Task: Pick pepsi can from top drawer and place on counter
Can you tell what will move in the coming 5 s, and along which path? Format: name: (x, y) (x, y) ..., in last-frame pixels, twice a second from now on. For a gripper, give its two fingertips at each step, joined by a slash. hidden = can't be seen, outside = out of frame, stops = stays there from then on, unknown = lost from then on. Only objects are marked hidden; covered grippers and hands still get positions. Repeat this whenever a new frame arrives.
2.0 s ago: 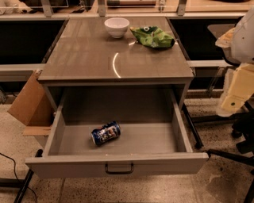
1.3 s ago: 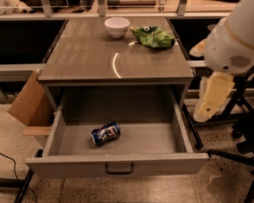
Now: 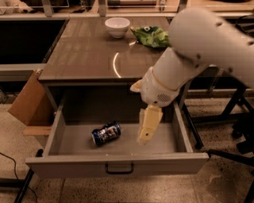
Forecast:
blue pepsi can: (106, 133) (106, 133) (106, 133) (106, 133) (106, 133) (106, 133) (106, 133) (106, 133) (106, 134) (107, 134) (111, 129)
robot gripper with yellow fingers: (142, 143)/(131, 88) (127, 144)/(117, 96) (122, 145)/(113, 99) (118, 145)/(107, 101) (115, 146)/(102, 104) (112, 148)/(98, 108) (111, 149)/(97, 111) (111, 150)/(97, 113) (112, 146)/(102, 120) (113, 141)/(107, 125) (115, 136)/(110, 120)

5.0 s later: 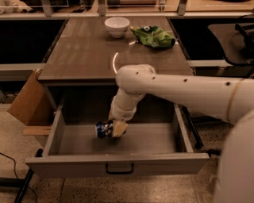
blue pepsi can: (111, 129) (125, 115) (133, 104) (136, 98) (140, 91) (148, 68) (144, 63) (133, 50) (126, 48) (123, 49) (121, 50)
robot gripper with yellow fingers: (115, 136)/(110, 120) (131, 124)/(124, 105) (140, 114)/(131, 95) (144, 108)/(135, 89) (148, 101)/(138, 81) (156, 79)/(146, 58) (152, 72)/(142, 52) (138, 60)/(132, 39) (130, 57)/(127, 38) (125, 58)/(125, 39) (123, 59)/(124, 41)

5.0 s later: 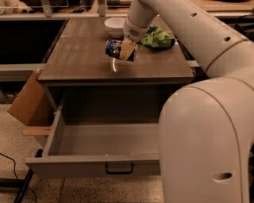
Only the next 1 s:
blue pepsi can: (121, 50) (123, 54) (125, 57)

